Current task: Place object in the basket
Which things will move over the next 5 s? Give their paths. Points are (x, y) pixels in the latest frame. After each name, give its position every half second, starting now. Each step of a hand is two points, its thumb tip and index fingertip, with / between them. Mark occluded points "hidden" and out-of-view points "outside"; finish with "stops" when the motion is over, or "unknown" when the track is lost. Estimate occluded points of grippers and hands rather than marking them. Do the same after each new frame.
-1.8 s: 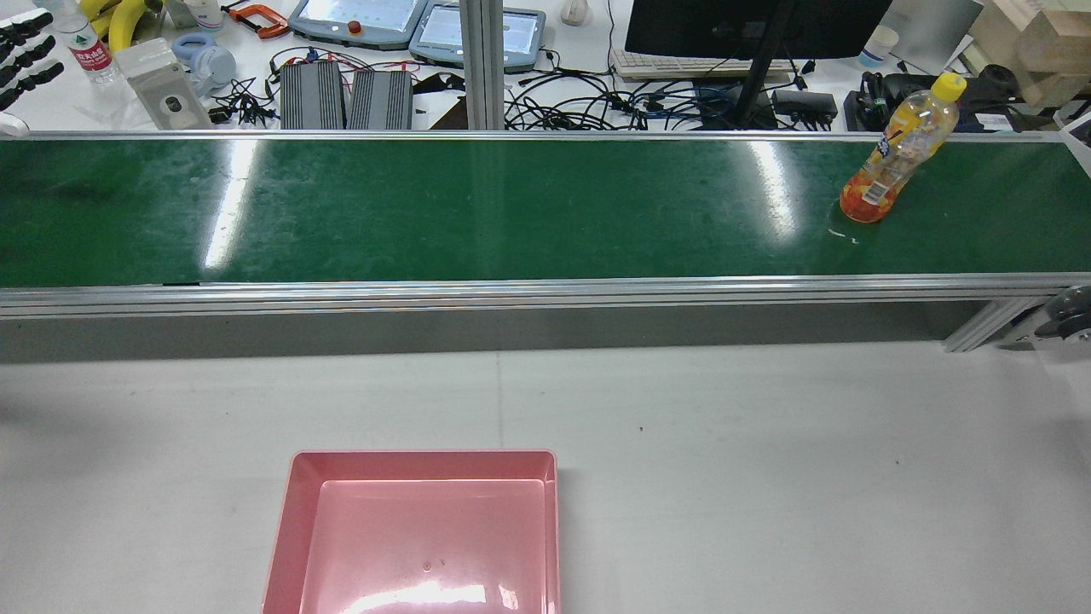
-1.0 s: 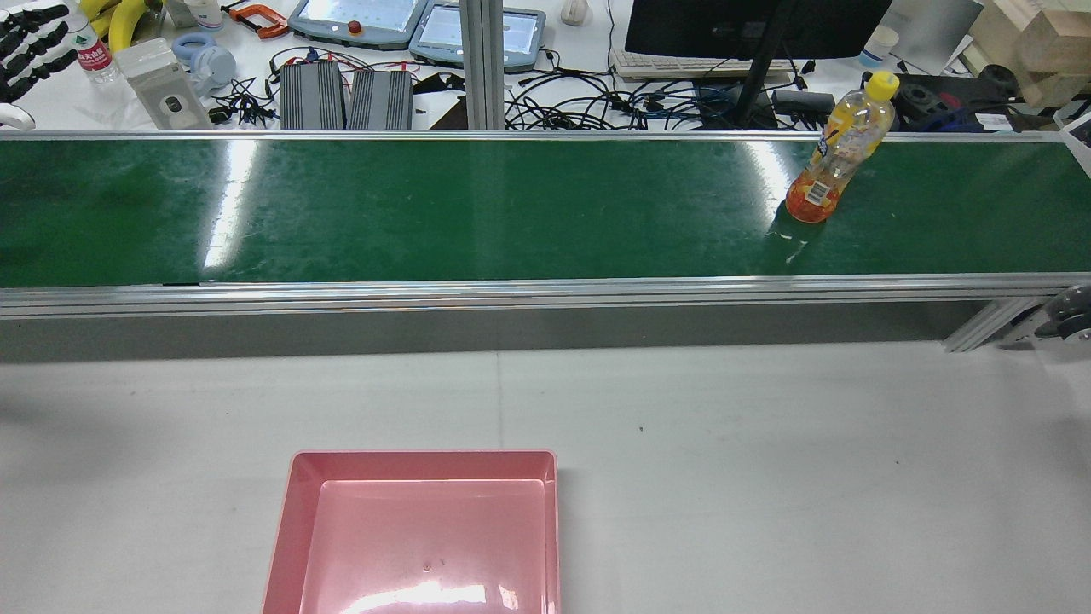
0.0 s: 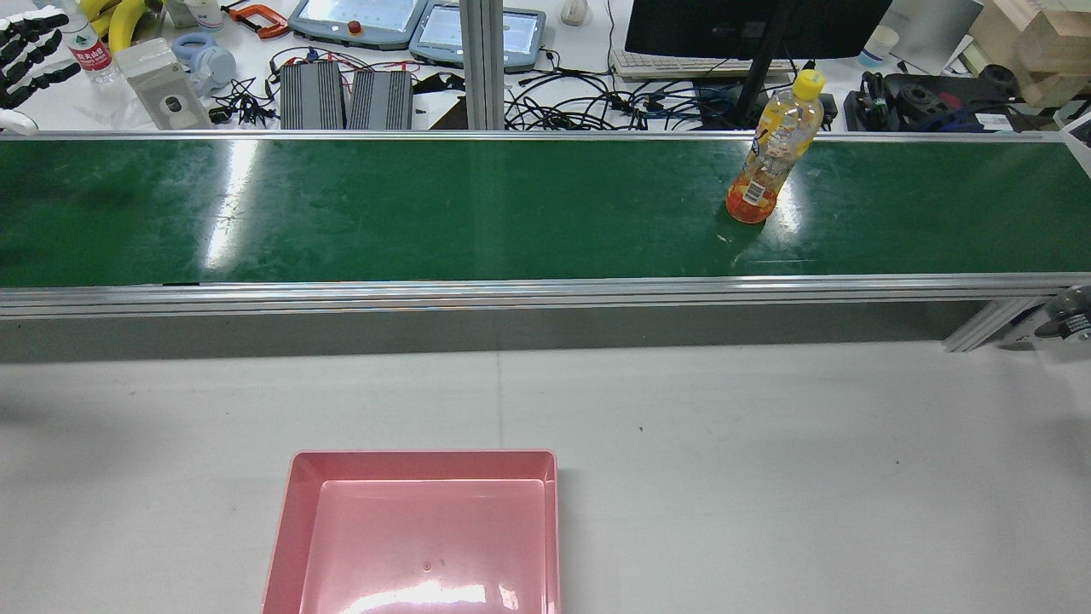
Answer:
orange drink bottle with yellow cap: (774, 150) (739, 149) (706, 148) (673, 148) (636, 148) (597, 148) (563, 147) (525, 147) (487, 147) (450, 146) (413, 145)
left black and white robot hand: (36, 131)/(68, 19) (37, 130)/(70, 19) (36, 130)/(69, 19) (33, 130)/(67, 20) (32, 129)/(68, 19) (33, 128)/(68, 17) (34, 128)/(68, 17) (47, 126)/(79, 16) (122, 125)/(160, 18) (171, 122)/(214, 16) (177, 119)/(224, 10)

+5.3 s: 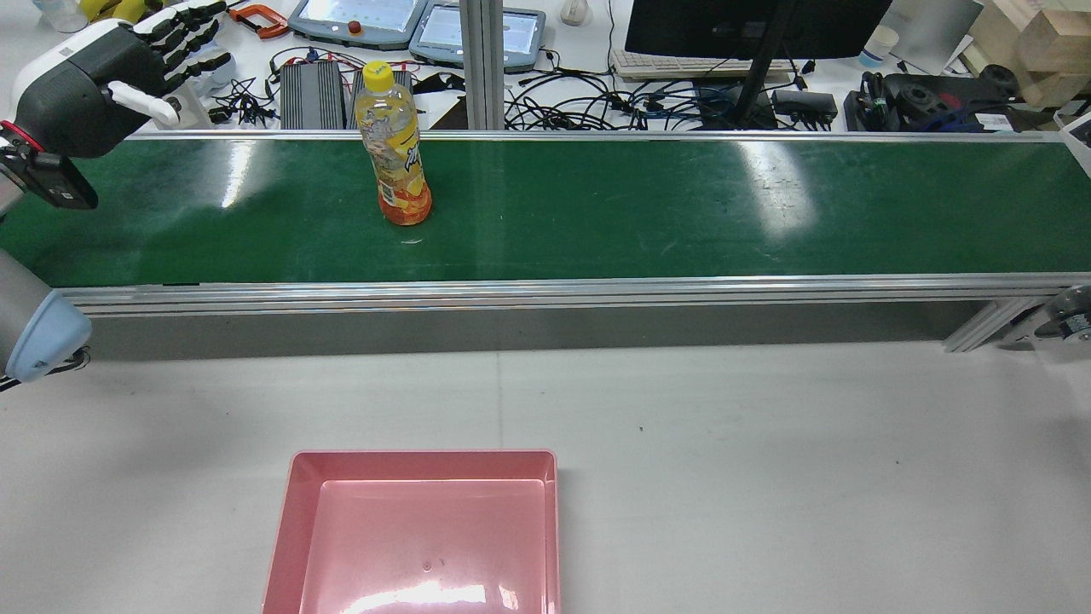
orange drink bottle with yellow cap: (394, 145) (356, 145) (317, 145) (281, 145) (244, 143) (231, 136) (250, 143) (343, 225) (446, 369) (473, 446) (442, 489)
left black and white robot hand: (176, 118)/(225, 7) (193, 136)/(244, 23) (209, 154)/(262, 40) (234, 169)/(285, 56) (238, 171)/(292, 58) (241, 163)/(279, 95) (255, 159)/(270, 150) (342, 252)/(353, 241) (441, 406)/(449, 396) (465, 489)/(476, 479) (429, 538)/(441, 528)

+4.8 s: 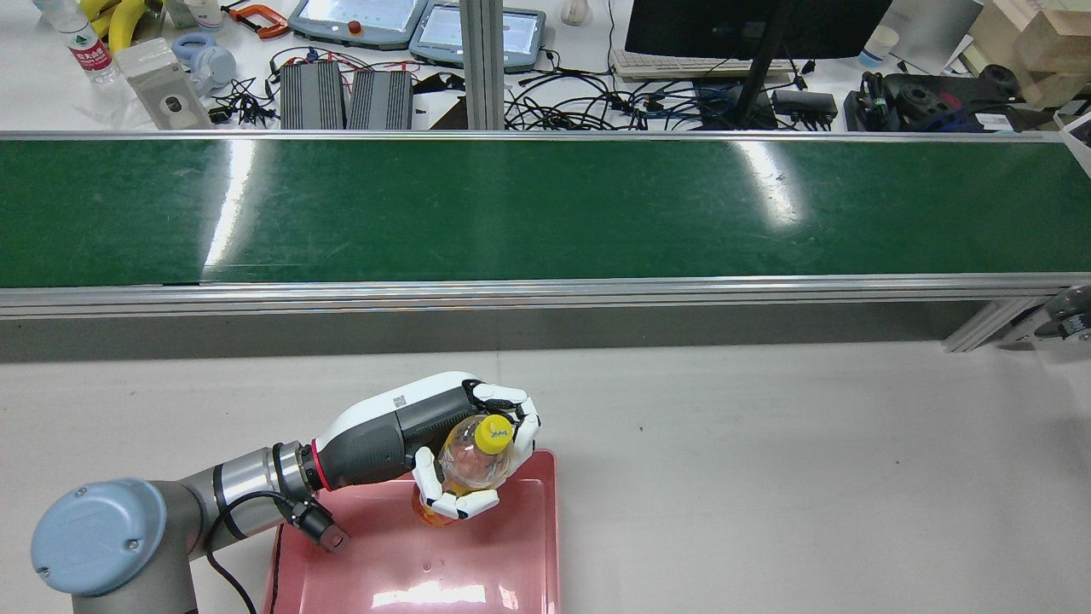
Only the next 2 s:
orange drink bottle with yellow cap: (467, 466) (411, 516) (368, 553) (344, 580) (327, 599)
left black and white robot hand: (459, 512)/(471, 501) (402, 571)/(421, 546) (368, 611)/(432, 527) (318, 612)/(469, 461) (285, 612)/(494, 416)

